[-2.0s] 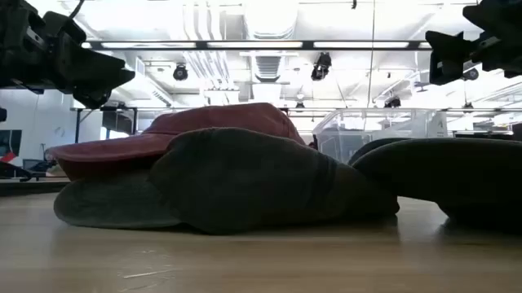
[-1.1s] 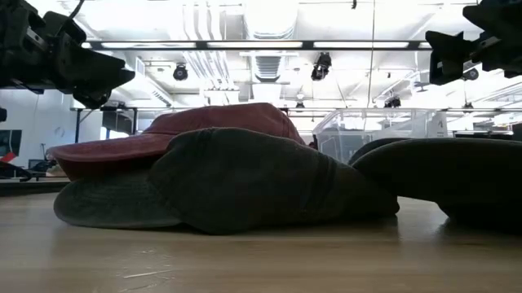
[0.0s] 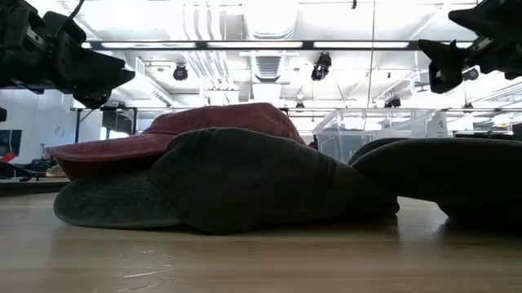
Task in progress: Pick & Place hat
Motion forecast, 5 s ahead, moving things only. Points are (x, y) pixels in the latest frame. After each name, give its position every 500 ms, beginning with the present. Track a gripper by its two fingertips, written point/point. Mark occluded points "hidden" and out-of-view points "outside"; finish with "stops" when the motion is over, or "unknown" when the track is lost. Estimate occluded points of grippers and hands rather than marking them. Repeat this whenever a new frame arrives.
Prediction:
maroon baseball cap: (186, 146) (186, 146) (186, 146) (186, 146) (186, 146) (186, 146) (192, 148) (201, 150) (197, 152) (181, 142) (216, 49)
dark green baseball cap: (228, 181) (228, 181) (228, 181) (228, 181) (228, 181) (228, 181) (224, 181) (218, 181) (209, 181) (191, 181) (184, 181)
robot's left gripper: (130, 78)/(122, 69) (131, 77)/(123, 68) (119, 4)/outside (134, 39)/(130, 23) (108, 102)/(117, 87) (34, 127)/(53, 110) (23, 163)/(49, 142) (86, 169)/(104, 145) (115, 153)/(128, 130) (132, 122)/(132, 121) outside
robot's right gripper: (449, 15)/(419, 44) (409, 40)/(403, 73) (396, 56)/(395, 86) (390, 66)/(395, 99) (370, 66)/(382, 101) (304, 82)/(319, 115) (264, 122)/(284, 156) (265, 141)/(287, 176) (240, 148)/(264, 185) (237, 123)/(260, 158) (306, 86)/(323, 111)

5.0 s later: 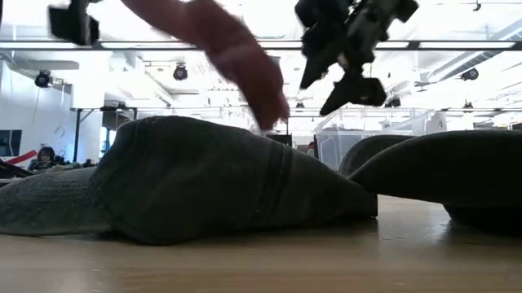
maroon baseball cap: (216, 49) (189, 16) (218, 98) hidden hidden hidden (206, 156) stops
dark green baseball cap: (184, 181) (184, 181) (184, 181) (184, 181) (184, 181) (184, 181) (170, 180) (163, 180) stops
black baseball cap: (454, 181) (454, 181) (454, 181) (454, 181) (454, 181) (455, 172) (431, 181) (421, 185) (418, 186) (418, 186) (411, 172)
robot's left gripper: outside outside (209, 58)/(210, 57) (204, 41)/(211, 34) (268, 54)/(271, 39) (323, 119)/(326, 100) (328, 153)/(332, 131) (307, 159)/(310, 151) (301, 128)/(306, 122) (307, 172)/(312, 165) (330, 133)/(330, 133)
robot's right gripper: (306, 86)/(323, 111) (347, 91)/(363, 113) (363, 87)/(380, 111) (405, 79)/(413, 108) outside outside (415, 192)/(448, 215) (396, 187)/(428, 210) (397, 188)/(428, 210) (397, 187)/(427, 210) (389, 139)/(415, 169)

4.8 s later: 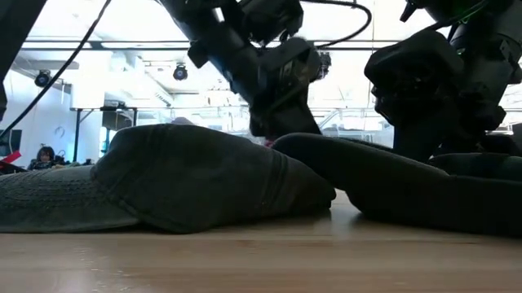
dark green baseball cap: (161, 180) (161, 180) (161, 180) (161, 180) (161, 180) (161, 180) (161, 180) (161, 180) (161, 180) (172, 180) (175, 175)
black baseball cap: (419, 186) (399, 153) (379, 120) (359, 87) (359, 116) (361, 141) (368, 144) stops
robot's left gripper: (323, 151)/(325, 148) (317, 75)/(317, 75) outside (309, 43)/(309, 43) (322, 61)/(322, 61) (318, 65)/(321, 65) (304, 51)/(305, 51) (165, 60)/(164, 52) (42, 140)/(44, 129) (25, 186)/(30, 179) (58, 203)/(69, 187)
robot's right gripper: (397, 185)/(425, 208) (422, 41)/(438, 71) outside/(428, 2) (447, 4)/(463, 23) (462, 11)/(479, 29) (462, 12)/(478, 30) (471, 16)/(486, 37) (444, 41)/(466, 88) (331, 92)/(356, 139) (240, 125)/(271, 170) (214, 173)/(252, 217)

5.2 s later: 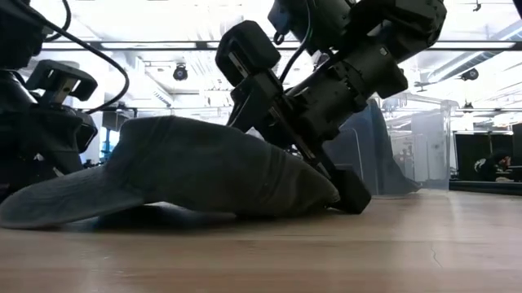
dark green baseball cap: (174, 173) (173, 177) (165, 181) (173, 174) (217, 133) (274, 71) (330, 27) (363, 96) (363, 123) (363, 126) (367, 131)
robot's left gripper: (67, 199)/(80, 181) (81, 183)/(92, 164) (105, 156)/(112, 135) (125, 138)/(127, 124) (139, 81)/(139, 81) outside outside (329, 48)/(330, 47) (338, 77)/(342, 71) (311, 48)/(318, 36) (251, 21)/(258, 10)
robot's right gripper: (211, 177)/(250, 222) (218, 198)/(258, 238) (195, 179)/(227, 215) (189, 170)/(222, 207) (289, 71)/(311, 106) (350, 9)/(368, 35) (385, 29)/(402, 46) (404, 44)/(421, 58) (413, 60)/(431, 72) (405, 51)/(423, 64) (363, 62)/(382, 70)

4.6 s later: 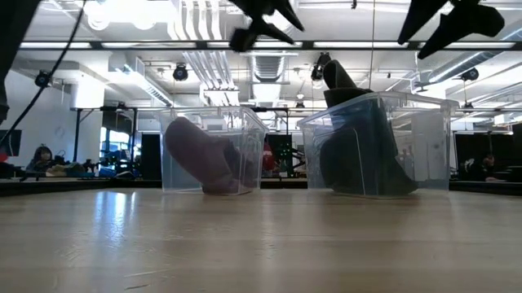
dark green baseball cap: (363, 126) (368, 132) (373, 137) (376, 141) (376, 141) (376, 141) (376, 141) (376, 141) (375, 141) (371, 141) (368, 141)
robot's left gripper: (297, 39)/(304, 28) (241, 27)/(248, 16) (200, 52)/(207, 39) (186, 41)/(191, 30) outside (150, 49)/(144, 34) (140, 80)/(136, 66) (140, 84)/(135, 70) (136, 65)/(130, 50) (125, 36)/(117, 20) (125, 37)/(117, 21)
robot's right gripper: (398, 45)/(417, 59) (359, 72)/(378, 79) (342, 123)/(360, 130) (348, 75)/(365, 85) (373, 36)/(384, 51) (377, 41)/(381, 62) (388, 19)/(385, 46) (406, 37)/(401, 64) (412, 43)/(403, 72) outside/(443, 31) (473, 35)/(456, 74)

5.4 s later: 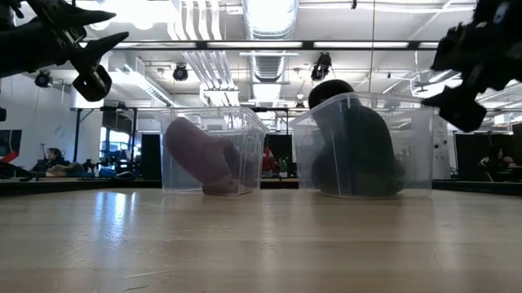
dark green baseball cap: (359, 142) (343, 143) (318, 146) (307, 146) stops
black baseball cap: (355, 150) (341, 151) (326, 152) (317, 152) stops
clear plastic bin: (364, 146) (347, 147) (327, 149) (316, 150) stops
robot's left gripper: (125, 37)/(117, 21) (124, 35)/(116, 19) (124, 35)/(116, 19) (124, 35)/(116, 19) (124, 35)/(116, 19) (125, 38)/(117, 22) (129, 39)/(122, 22) (140, 84)/(141, 70) (131, 128)/(138, 119) (144, 135)/(151, 127) (163, 136)/(169, 128)
robot's right gripper: (431, 72)/(422, 104) (391, 73)/(387, 102) (357, 81)/(357, 108) (322, 103)/(330, 120) (309, 85)/(315, 104) (319, 70)/(325, 92) (320, 72)/(325, 94) (322, 75)/(328, 97) (322, 76)/(328, 97) (322, 75)/(328, 97) (326, 81)/(332, 102)

